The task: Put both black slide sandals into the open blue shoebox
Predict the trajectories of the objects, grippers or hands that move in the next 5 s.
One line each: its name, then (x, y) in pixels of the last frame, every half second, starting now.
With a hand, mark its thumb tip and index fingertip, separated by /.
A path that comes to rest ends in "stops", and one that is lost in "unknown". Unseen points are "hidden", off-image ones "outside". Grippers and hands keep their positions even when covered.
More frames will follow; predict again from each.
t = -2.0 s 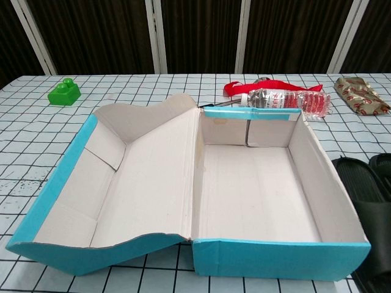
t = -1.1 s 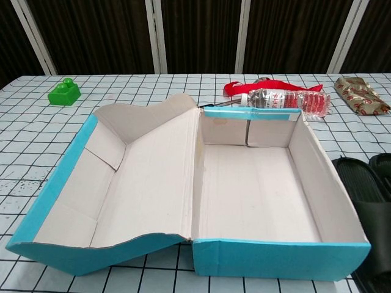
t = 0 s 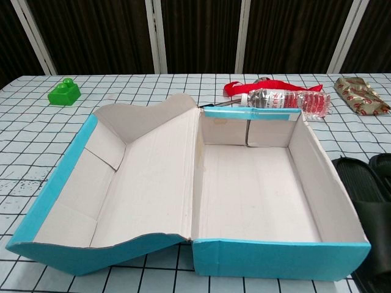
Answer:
black slide sandal: (370, 225) (370, 225) (370, 225) (368, 220) (369, 216) (370, 216) (370, 217) (371, 217) (367, 211) (369, 162) (366, 114)
right robot hand: outside outside (383, 287)/(351, 188) (370, 267)/(343, 176) (374, 265)/(345, 179) (385, 269)/(350, 183) (388, 267)/(351, 180) (389, 269)/(356, 193) (379, 258)/(355, 188) (387, 199)/(370, 135) (390, 138)/(378, 79)

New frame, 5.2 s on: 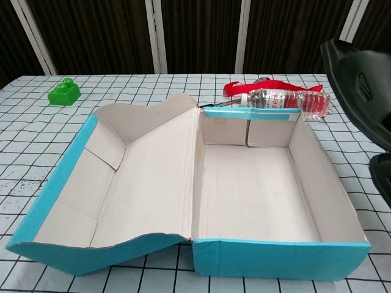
black slide sandal: (364, 95) (339, 82) (334, 64) (323, 80) (296, 110) (277, 130) (263, 135) (251, 146) (244, 165) (247, 172) (254, 177)
open blue shoebox: (191, 188) (191, 188) (191, 188) (191, 188) (191, 188) (191, 188) (191, 188) (191, 188) (193, 184) (195, 181) (200, 181)
right robot hand: (390, 113)/(380, 56) (370, 69)/(351, 49) (375, 38)/(344, 43) (373, 57)/(336, 62) (331, 89)/(308, 95) (298, 110)/(285, 114) (284, 115)/(272, 117) (264, 126)/(257, 121) (251, 158)/(255, 141) (250, 178)/(258, 151) (255, 196)/(265, 157)

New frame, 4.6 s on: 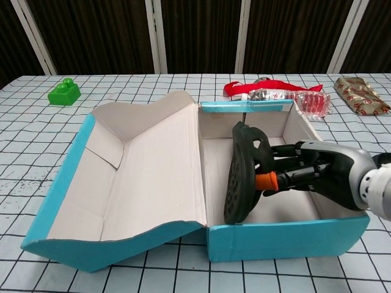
black slide sandal: (247, 173) (256, 178) (257, 184) (252, 186) (251, 185) (250, 185) (247, 186) (246, 187) (255, 178) (264, 168) (262, 164)
open blue shoebox: (195, 180) (201, 181) (207, 185) (207, 186) (206, 186) (206, 186) (202, 189) (195, 193) (202, 189) (215, 176) (219, 170)
right robot hand: (250, 182)/(258, 153) (257, 199)/(266, 159) (252, 220)/(269, 173) (249, 223)/(264, 175) (247, 224)/(263, 174) (246, 225)/(261, 173) (243, 228)/(259, 175) (244, 229)/(256, 173) (254, 219)/(263, 164) (259, 205)/(271, 156) (252, 199)/(270, 153)

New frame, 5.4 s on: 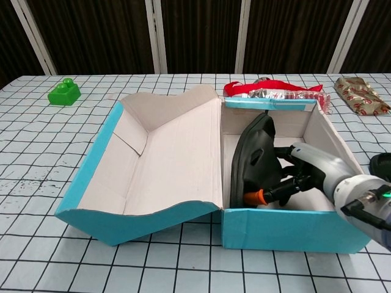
black slide sandal: (256, 165) (255, 163) (254, 163) (260, 164) (272, 167) (269, 175) (252, 177) (248, 182) (247, 186) (243, 185) (241, 184)
open blue shoebox: (217, 169) (217, 167) (217, 168) (217, 169) (218, 170) (214, 175) (207, 179) (203, 185) (200, 188) stops
right robot hand: (244, 198)/(266, 152) (244, 195)/(266, 149) (243, 196)/(265, 148) (249, 195)/(269, 142) (262, 193)/(278, 131) (262, 199)/(274, 136) (244, 196)/(262, 138) (240, 203)/(257, 141) (240, 210)/(254, 145) (239, 213)/(253, 146) (245, 207)/(252, 141)

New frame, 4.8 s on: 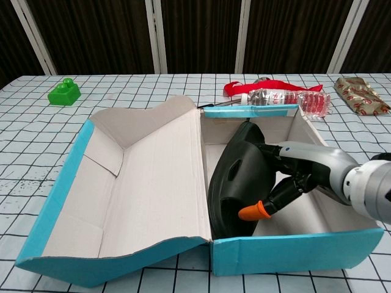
right robot hand: (239, 214)/(252, 146) (255, 197)/(251, 134) (293, 186)/(272, 120) outside outside outside outside outside outside (390, 226)/(376, 156) outside

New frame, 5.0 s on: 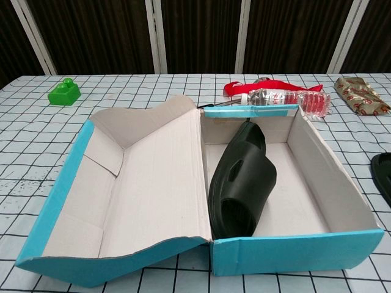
black slide sandal: (241, 184) (241, 184) (241, 184) (241, 184) (241, 184) (241, 184) (241, 184) (241, 184) (241, 184) (239, 186) (232, 191)
black slide sandal: (385, 179) (387, 174) (387, 162) (386, 134) (363, 99) (297, 92) (262, 117) (275, 132) (281, 144) (279, 160) (271, 174)
right robot hand: outside outside outside outside (383, 35)/(345, 6) (324, 37)/(306, 11) (290, 71)/(275, 34) (300, 97)/(281, 53) (306, 115)/(284, 70) (301, 137)/(278, 91) (291, 152)/(270, 105)

